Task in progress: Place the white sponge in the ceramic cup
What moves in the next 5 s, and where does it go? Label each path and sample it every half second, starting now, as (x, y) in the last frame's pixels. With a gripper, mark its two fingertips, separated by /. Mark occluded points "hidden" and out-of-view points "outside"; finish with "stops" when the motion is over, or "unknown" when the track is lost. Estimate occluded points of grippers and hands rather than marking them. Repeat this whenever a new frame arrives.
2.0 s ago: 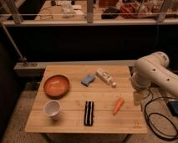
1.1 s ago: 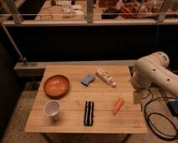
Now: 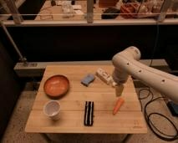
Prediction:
robot's right gripper: (120, 96)/(115, 78) (115, 95)/(111, 77) (110, 94)/(105, 77) (106, 94)/(101, 77) (104, 93)/(98, 77) (101, 92)/(95, 77) (99, 92)/(92, 77) (97, 91)/(91, 77) (95, 91)/(89, 77) (94, 90)/(89, 76) (93, 90)/(89, 76)

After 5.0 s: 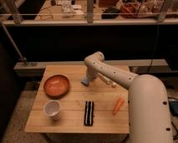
blue-gray sponge: (88, 80) (88, 80) (88, 80) (88, 80) (88, 80) (88, 80) (88, 80) (88, 82) (88, 82) (90, 82) (91, 83)
robot's right gripper: (93, 90)/(89, 76) (92, 90)/(88, 76) (92, 90)/(89, 77) (92, 90)/(88, 77) (92, 90)/(88, 78) (91, 91)/(88, 78) (91, 89)/(89, 81) (90, 86)/(89, 84) (90, 85)/(90, 84) (92, 84)/(91, 83) (92, 83)/(91, 82)

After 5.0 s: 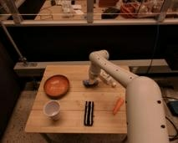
blue-gray sponge: (91, 83) (90, 82) (88, 82) (86, 83) (84, 83) (78, 86) (73, 88) (66, 92) (63, 95) (59, 97) (56, 98)
robot's right gripper: (92, 83)/(91, 82) (91, 83)/(91, 82) (89, 82)/(89, 81) (87, 83)/(87, 82) (85, 85)/(84, 84) (81, 87)/(81, 85) (74, 91)/(73, 90) (66, 95)/(66, 94) (64, 95)/(63, 94) (60, 99)/(59, 98) (57, 101)/(56, 99)

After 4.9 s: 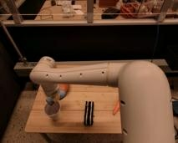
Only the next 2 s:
blue-gray sponge: (56, 97) (54, 99) (53, 100) (52, 100) (52, 101)
robot's right gripper: (57, 100)/(56, 99) (55, 102)/(54, 101) (54, 103)/(54, 102) (53, 104)/(53, 103) (53, 107)/(51, 104)

